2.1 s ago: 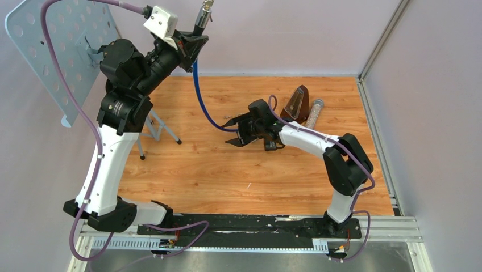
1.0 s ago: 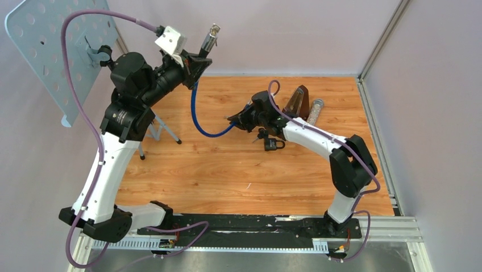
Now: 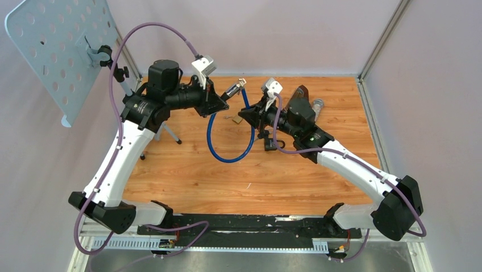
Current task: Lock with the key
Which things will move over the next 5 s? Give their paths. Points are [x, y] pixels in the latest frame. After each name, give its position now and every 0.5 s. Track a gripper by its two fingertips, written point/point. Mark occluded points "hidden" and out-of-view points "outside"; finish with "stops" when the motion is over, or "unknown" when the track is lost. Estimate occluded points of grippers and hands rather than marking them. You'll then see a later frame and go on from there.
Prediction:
small silver keys: [242, 82] [239, 78] [231, 68] [235, 72] [239, 77] [237, 76] [238, 79] [238, 85] [240, 90] [236, 87] [234, 86]
robot's left gripper: [227, 104]/[227, 105] [225, 102]/[225, 102] [219, 92]/[219, 92] [225, 97]/[225, 97] [224, 99]/[224, 99] [223, 98]/[223, 98] [225, 100]/[225, 100] [222, 105]/[222, 105] [225, 109]/[225, 109] [224, 109]/[231, 117] [228, 98]/[240, 112]

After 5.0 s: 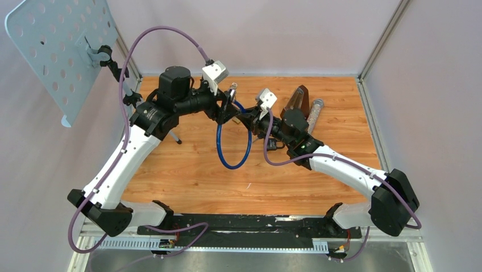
blue cable lock: [234, 129] [235, 127] [235, 124] [233, 129] [230, 140] [228, 142] [229, 145] [230, 147] [231, 149] stops
small silver keys: [234, 86] [237, 85] [236, 81] [238, 89] [242, 109] [242, 121] [242, 125] [243, 128] [245, 133] [248, 139] [249, 142]
robot's left gripper: [228, 98]/[240, 111] [230, 95]/[245, 105] [236, 95]/[243, 98] [238, 97]/[242, 100] [240, 121]/[242, 126] [240, 125]/[242, 130] [240, 128]/[242, 134] [240, 131]/[242, 137] [241, 134]/[243, 140] [245, 139]/[245, 145] [246, 142]/[245, 148]
robot's right gripper: [235, 114]/[237, 112] [238, 112]/[240, 110] [238, 109]/[240, 108] [237, 111]/[239, 109] [241, 129]/[243, 128] [241, 129]/[245, 127] [242, 133]/[247, 130] [241, 143]/[256, 133] [258, 127]/[264, 124] [251, 133]/[256, 130] [252, 139]/[256, 136]

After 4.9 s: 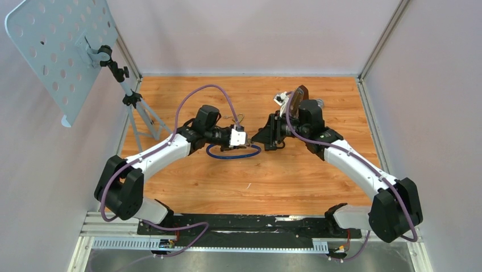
blue cable lock: [233, 150] [234, 151] [235, 150] [235, 151] [234, 151] [236, 151] [231, 152] [226, 140] [237, 146] [235, 161] [231, 165]
small silver keys: [249, 142] [250, 144] [253, 145] [254, 146] [254, 148] [258, 146] [269, 134] [270, 120] [269, 118] [256, 131] [247, 155]
robot's left gripper: [246, 141]/[245, 147] [246, 144]/[245, 150] [248, 148]/[247, 153] [245, 150]/[244, 155] [247, 152]/[245, 157] [249, 152]/[247, 157] [239, 151]/[237, 156] [233, 133]/[234, 139] [238, 129]/[242, 132] [236, 147]/[240, 150] [213, 146]/[224, 149]
robot's right gripper: [252, 139]/[256, 136] [251, 144]/[251, 144] [254, 146]/[254, 145] [250, 145]/[251, 143] [254, 147]/[254, 145] [261, 146]/[262, 145] [271, 134]/[272, 133] [271, 122]/[272, 121] [269, 120]/[270, 120] [257, 133]/[258, 132] [247, 156]/[248, 155]

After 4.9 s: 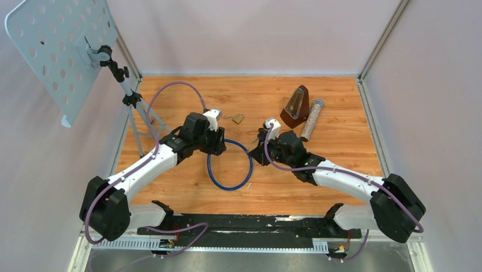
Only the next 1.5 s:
blue cable lock: [230, 165] [237, 171] stops
small silver keys: [248, 153] [240, 168] [231, 175] [231, 175]
robot's left gripper: [216, 145]/[226, 148] [200, 150]/[212, 151] [185, 148]/[206, 146] [178, 153]/[200, 151]
robot's right gripper: [249, 154]/[250, 153] [241, 169]/[241, 169] [232, 170]/[242, 166] [268, 136]/[291, 137]

